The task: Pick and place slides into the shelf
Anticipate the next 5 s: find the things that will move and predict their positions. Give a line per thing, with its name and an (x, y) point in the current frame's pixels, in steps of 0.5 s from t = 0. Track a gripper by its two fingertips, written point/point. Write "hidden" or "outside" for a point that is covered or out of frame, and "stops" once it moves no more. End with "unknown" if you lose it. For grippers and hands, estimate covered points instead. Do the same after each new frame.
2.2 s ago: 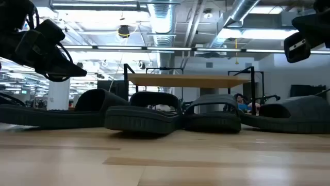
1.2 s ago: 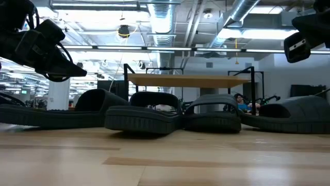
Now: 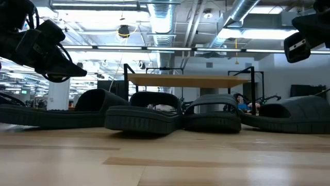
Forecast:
robot's left gripper: (84, 75)/(84, 75) (87, 66)/(87, 66) (83, 69)/(83, 69) (66, 76)/(66, 76) (71, 77)/(69, 77) (78, 78)/(69, 80) (87, 74)/(79, 76) (89, 84)/(80, 87) (97, 90)/(90, 95) (104, 99)/(98, 105) (101, 107)/(101, 108)

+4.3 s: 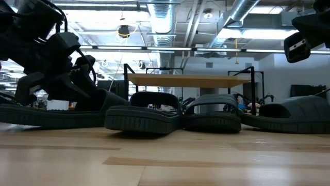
black slide sandal: (72, 111) (72, 110) (72, 108) (76, 101) (83, 91) (93, 67) (113, 46) (132, 23) (146, 7) (162, 5) (171, 20)
black slide sandal: (212, 114) (215, 114) (218, 114) (220, 114) stops
robot's left gripper: (100, 98)/(92, 104) (103, 104)/(99, 109) (103, 105)/(103, 106) (109, 100)/(109, 100) (112, 91)/(112, 91) (121, 61)/(121, 61) (135, 43)/(135, 43) (148, 22)/(148, 22) (153, 4)/(153, 4) (171, 8)/(171, 8) (175, 25)/(175, 25)

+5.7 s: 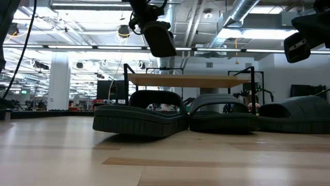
black slide sandal: (159, 39) (156, 47) (153, 54) (151, 56) (148, 63) (147, 65) stops
robot's left gripper: (156, 43)/(156, 43) (154, 51)/(154, 51) (151, 54)/(151, 54) (148, 55)/(148, 55) (144, 65)/(144, 65) (144, 66)/(144, 66) (143, 67)/(143, 67) (142, 71)/(143, 72) stops

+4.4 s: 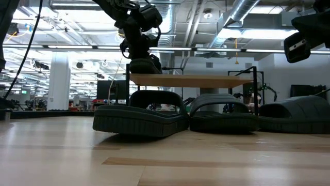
robot's left gripper: (142, 73)/(143, 74) (141, 73)/(142, 74) (142, 73)/(143, 74) (142, 73)/(143, 74) (139, 73)/(144, 76) (141, 72)/(145, 76) (142, 66)/(147, 69) (143, 62)/(148, 65) (146, 32)/(150, 34) outside outside

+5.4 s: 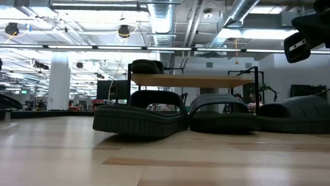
robot's left gripper: outside outside outside (79, 4)/outside (79, 7)/(77, 0) (78, 9)/(77, 2) (78, 9)/(77, 2) (78, 11)/(77, 4) (78, 12)/(76, 6) stops
robot's right gripper: (294, 23)/(294, 23) (294, 22)/(294, 22) (294, 18)/(294, 18) (290, 4)/(290, 4) (288, 7)/(288, 7) (269, 45)/(267, 46) (252, 47)/(249, 52) (243, 72)/(238, 75) (234, 95)/(230, 97) (230, 100)/(225, 101) (229, 101)/(225, 102)

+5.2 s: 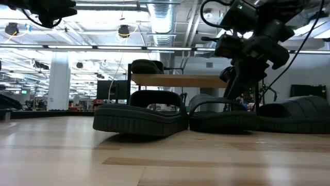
black slide sandal: (143, 115) (143, 115) (144, 115) (145, 115) (151, 114) stops
black slide sandal: (223, 114) (221, 114) (220, 114) (216, 113) (209, 108) (224, 95) (212, 42) (208, 7) (214, 1) (219, 2) (223, 3)
robot's left gripper: (78, 14)/(76, 8) (78, 15)/(76, 8) (78, 15)/(76, 9) (78, 15)/(76, 9) (78, 15)/(76, 9) (78, 15)/(76, 9) (77, 17)/(76, 10) (78, 17)/(76, 10) (85, 9)/(82, 1) (88, 3)/outside (108, 7)/(107, 1)
robot's right gripper: (229, 101)/(225, 103) (237, 100)/(232, 104) (237, 101)/(235, 102) (232, 102)/(232, 102) (223, 90)/(223, 90) (236, 71)/(236, 71) (228, 18)/(228, 18) outside outside outside outside

